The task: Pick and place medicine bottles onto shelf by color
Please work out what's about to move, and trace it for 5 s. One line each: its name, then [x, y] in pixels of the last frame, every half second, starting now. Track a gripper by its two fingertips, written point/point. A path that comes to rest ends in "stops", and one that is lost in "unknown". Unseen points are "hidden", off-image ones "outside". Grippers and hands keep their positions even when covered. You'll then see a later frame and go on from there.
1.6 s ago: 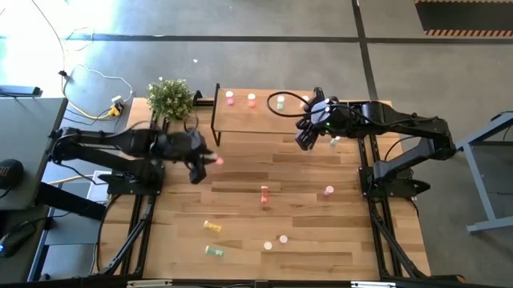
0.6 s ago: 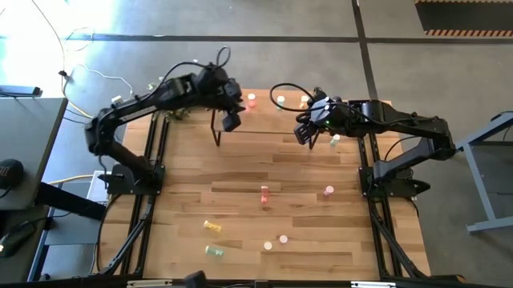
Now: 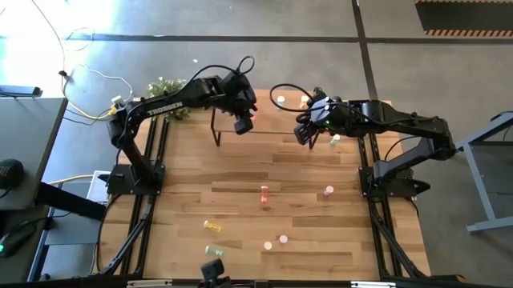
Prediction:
robot's left gripper: [250, 110]/[252, 115] [250, 109]/[252, 115] [251, 109]/[253, 114] [250, 106]/[253, 115] [251, 105]/[254, 114] [249, 100]/[252, 109] [244, 124]/[246, 133] [235, 154]/[235, 164] [227, 177]/[225, 187] [225, 183]/[224, 193] [225, 183]/[224, 193]
robot's right gripper: [298, 119]/[305, 114] [298, 119]/[305, 114] [298, 119]/[305, 114] [298, 119]/[305, 114] [298, 119]/[305, 114] [297, 123]/[303, 117] [293, 144]/[298, 138] [292, 169]/[297, 163] [286, 202]/[288, 193] [278, 232]/[278, 223] [277, 240]/[275, 230]

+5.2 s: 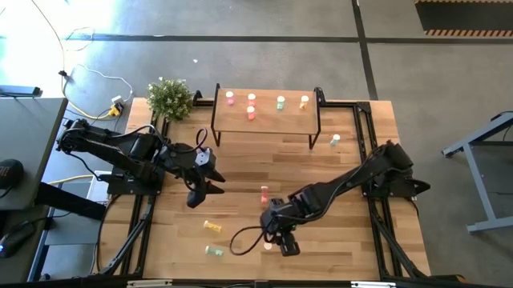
yellow medicine bottle: [268, 246] hidden hidden hidden hidden hidden hidden [265, 188] [293, 134] [322, 107] hidden
robot's left gripper: [225, 183]/[224, 193] [225, 183]/[224, 193] [225, 182]/[225, 192] [225, 182]/[224, 192] [225, 182]/[224, 192] [224, 183]/[223, 192] [226, 175]/[225, 185] [227, 171]/[226, 182] [227, 169]/[227, 180] [227, 149]/[230, 160] [230, 131]/[234, 142]
robot's right gripper: [274, 244]/[271, 233] [271, 253]/[266, 241] [270, 254]/[265, 242] [268, 253]/[265, 243] [268, 251]/[265, 245] [268, 251]/[266, 245] [263, 236]/[262, 229] [267, 184]/[270, 178] [294, 134]/[298, 129] [321, 106]/[326, 102] [308, 116]/[311, 111]

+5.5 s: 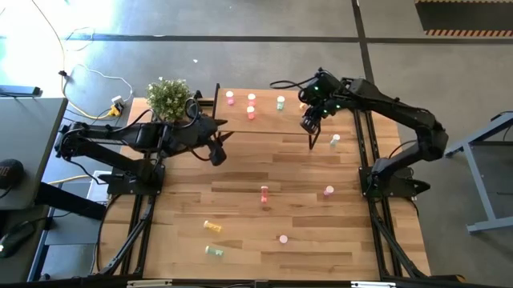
robot's left gripper: [228, 122]/[234, 132] [228, 118]/[233, 127] [227, 117]/[233, 127] [227, 117]/[233, 127] [227, 117]/[233, 127] [227, 117]/[233, 127] [228, 119]/[233, 129] [230, 121]/[235, 131] [232, 125]/[236, 136] [232, 127]/[236, 138] [233, 134]/[236, 145]
robot's right gripper: [303, 118]/[306, 114] [303, 117]/[305, 113] [302, 118]/[304, 114] [302, 118]/[305, 113] [301, 118]/[305, 112] [300, 112]/[304, 106] [306, 120]/[310, 114] [317, 139]/[323, 134] [322, 164]/[328, 161] [319, 192]/[325, 189] [311, 218]/[317, 212]

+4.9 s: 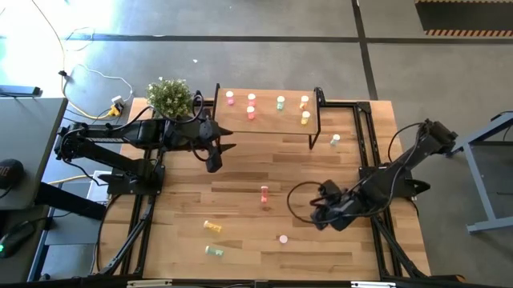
pink medicine bottle: [283, 239] [283, 239] [283, 239] [283, 239] [283, 239] [283, 239] [279, 241] [260, 230] [241, 208] [231, 191] [229, 182]
robot's left gripper: [233, 134]/[236, 144] [234, 140]/[237, 150] [234, 140]/[237, 150] [235, 141]/[237, 151] [235, 141]/[237, 151] [235, 141]/[237, 151] [235, 143]/[237, 153] [232, 163]/[231, 172] [226, 170]/[224, 180] [225, 174]/[222, 184] [227, 176]/[224, 185]
robot's right gripper: [313, 214]/[319, 209] [303, 231]/[306, 219] [293, 245]/[293, 232] [286, 243]/[287, 231] [281, 245]/[284, 234] [280, 244]/[282, 238] [279, 244]/[280, 240] [257, 237]/[258, 233] [236, 213]/[237, 209] [231, 196]/[232, 192] [228, 186]/[229, 181]

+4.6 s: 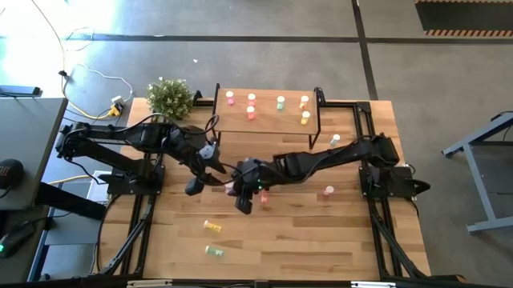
robot's left gripper: [226, 174]/[223, 184] [227, 176]/[224, 185] [228, 176]/[225, 186] [230, 178]/[228, 188] [230, 184]/[228, 193] [230, 187]/[228, 196] [232, 191]/[230, 199] [232, 193]/[230, 198] [232, 192]/[230, 198] [229, 189]/[228, 195] [231, 182]/[230, 187]
robot's right gripper: [228, 193]/[229, 189] [227, 186]/[228, 182] [227, 190]/[228, 186] [228, 191]/[230, 187] [230, 199]/[232, 195] [229, 202]/[230, 198] [230, 202]/[231, 198] [229, 201]/[231, 198] [230, 201]/[231, 197] [234, 205]/[238, 197] [240, 197]/[243, 189]

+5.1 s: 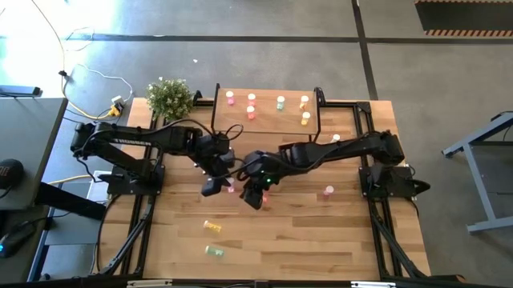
pink medicine bottle: [231, 185] [235, 158] [232, 121] [229, 110] hidden hidden hidden [230, 112] stops
robot's left gripper: [231, 180]/[230, 185] [235, 154]/[235, 159] [228, 112]/[231, 117] [228, 109]/[231, 114] [228, 109]/[231, 113] [228, 108]/[231, 113] [229, 107]/[232, 113] [228, 105]/[232, 113] [228, 102]/[232, 111] [225, 98]/[230, 107] [227, 121]/[232, 130]
robot's right gripper: [241, 197]/[244, 188] [255, 165]/[258, 155] [270, 134]/[275, 125] [277, 120]/[281, 111] [278, 117]/[282, 108] [278, 117]/[282, 108] [278, 117]/[282, 108] [278, 117]/[282, 108] [278, 117]/[283, 108] [280, 119]/[285, 111] [294, 126]/[299, 117]

